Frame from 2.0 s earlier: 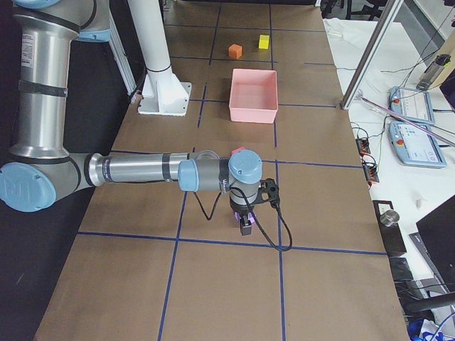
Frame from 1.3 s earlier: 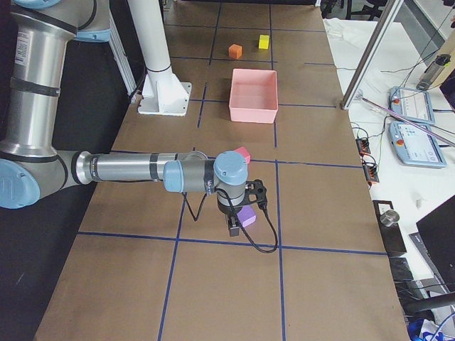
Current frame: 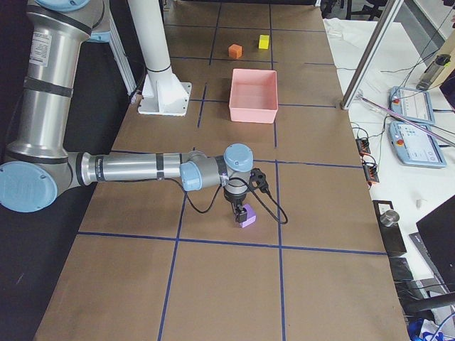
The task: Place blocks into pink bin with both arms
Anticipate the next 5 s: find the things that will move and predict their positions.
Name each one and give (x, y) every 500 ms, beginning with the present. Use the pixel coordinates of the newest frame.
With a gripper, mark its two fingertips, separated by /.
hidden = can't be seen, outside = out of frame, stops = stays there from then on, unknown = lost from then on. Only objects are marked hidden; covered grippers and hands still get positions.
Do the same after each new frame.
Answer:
purple block: (245, 216) (245, 216) (245, 216) (245, 216) (245, 216) (245, 192) (246, 155) (246, 118) (246, 102) (248, 98) (251, 100)
robot's left gripper: outside outside outside outside outside outside outside (253, 6)/(250, 11) (254, 24)/(249, 28) (250, 37)/(245, 41) (245, 42)/(239, 47)
robot's right gripper: (229, 200)/(237, 220) (234, 198)/(244, 217) (237, 199)/(247, 217) (240, 200)/(251, 217) (242, 203)/(251, 220) (243, 201)/(249, 212) (248, 157)/(254, 167) (246, 112)/(250, 122) (246, 92)/(247, 100) (248, 93)/(248, 102) (249, 81)/(248, 95)

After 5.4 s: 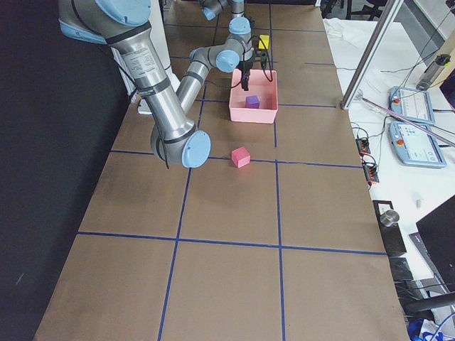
red block: (241, 157) (241, 157) (241, 157) (241, 157) (241, 157) (241, 157) (241, 157) (241, 157) (241, 156) (242, 152) (245, 129)
orange block: hidden hidden hidden hidden (244, 67) (246, 72) (249, 79) (249, 86) (250, 91) hidden hidden
robot's left gripper: (241, 43)/(235, 49) (237, 46)/(231, 52) (236, 49)/(232, 54) (237, 50)/(235, 53) (242, 58)/(241, 61) (249, 71)/(249, 75) (250, 77)/(250, 81) (248, 79)/(249, 84) (248, 72)/(248, 78) (250, 59)/(250, 64) (257, 42)/(256, 47)
robot's right gripper: (248, 75)/(246, 90) (250, 82)/(248, 97) (248, 106)/(249, 121) (246, 125)/(250, 139) (245, 134)/(251, 147) (243, 139)/(252, 152) (240, 143)/(250, 155) (237, 147)/(248, 157) (236, 151)/(247, 161) (237, 152)/(244, 159) (242, 129)/(248, 138)

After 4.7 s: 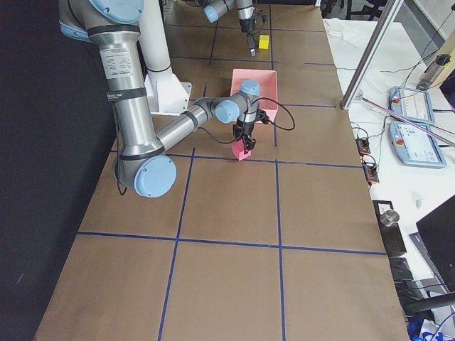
red block: (242, 150) (248, 115) (249, 94) (243, 100) stops
yellow block: (264, 42) (264, 42) (264, 42) (264, 42) (264, 42) (264, 42) (264, 42) (266, 44) (269, 48) (272, 52) (264, 64)
robot's left gripper: (252, 53)/(252, 58) (260, 34)/(258, 40) (264, 22)/(260, 30) (265, 20)/(261, 28) (267, 23)/(264, 31) (266, 27)/(265, 35) (266, 32)/(265, 38) (262, 39)/(261, 45) (264, 42)/(263, 46) (269, 51)/(270, 53) (256, 68)/(258, 70)
robot's right gripper: (238, 148)/(245, 155) (247, 113)/(252, 122) (250, 86)/(251, 95) (240, 88)/(242, 96) (240, 83)/(242, 96) (241, 81)/(242, 95) (240, 80)/(242, 94) (239, 82)/(240, 97) (237, 86)/(238, 101) (239, 94)/(239, 109) (240, 97)/(240, 112)

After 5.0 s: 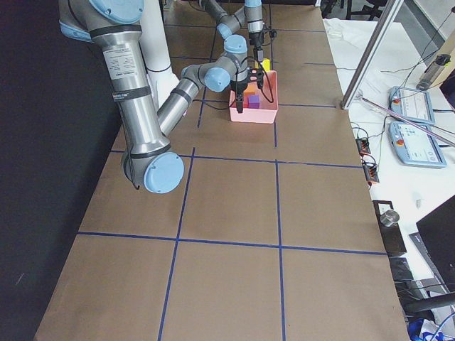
yellow block: (264, 65) hidden hidden hidden hidden (240, 84) stops
robot's left gripper: (255, 69)/(257, 70) (244, 69)/(246, 71) (243, 66)/(244, 68) (249, 49)/(250, 52) (253, 27)/(250, 33) outside/(250, 4) outside outside stops
robot's right gripper: (240, 97)/(240, 112) (240, 97)/(240, 112) (240, 98)/(240, 113) (244, 112)/(245, 128) (243, 141)/(244, 160) (240, 166)/(241, 187) (232, 190)/(235, 213) (227, 195)/(230, 218) stops

